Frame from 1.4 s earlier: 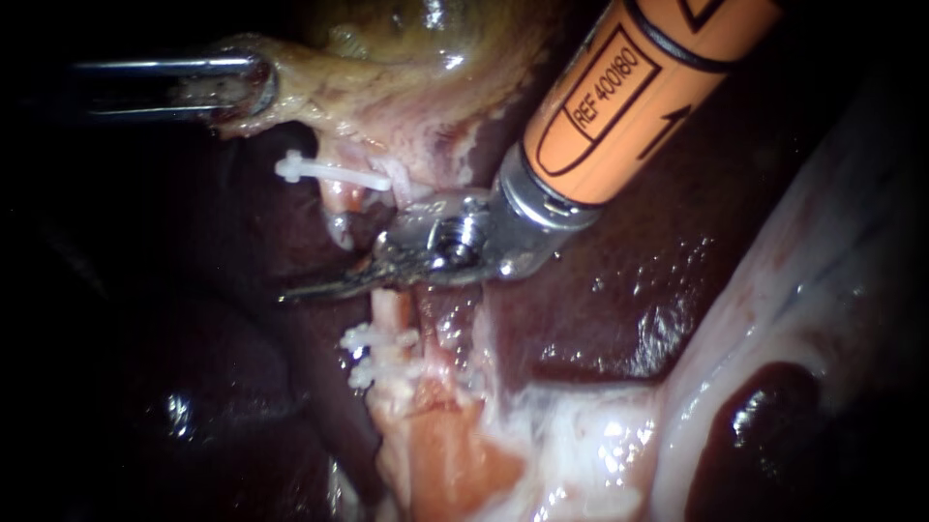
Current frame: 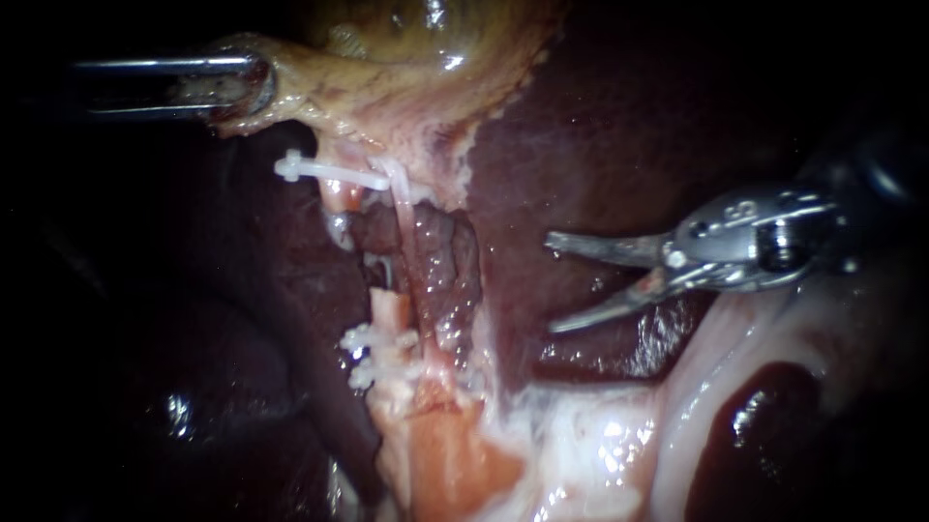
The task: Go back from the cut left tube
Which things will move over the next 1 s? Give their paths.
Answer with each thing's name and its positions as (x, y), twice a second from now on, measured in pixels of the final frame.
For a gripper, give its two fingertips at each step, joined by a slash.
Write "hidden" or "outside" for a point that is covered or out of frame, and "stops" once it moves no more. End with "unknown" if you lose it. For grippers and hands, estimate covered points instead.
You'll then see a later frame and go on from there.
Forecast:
yellow-green gallbladder: (406, 78) (417, 80) (434, 93)
left gripper: (271, 75)/(263, 96) (285, 77)/(276, 97) (328, 96)/(319, 115)
right gripper: (546, 238)/(549, 329) (584, 239)/(588, 328) (584, 238)/(588, 326)

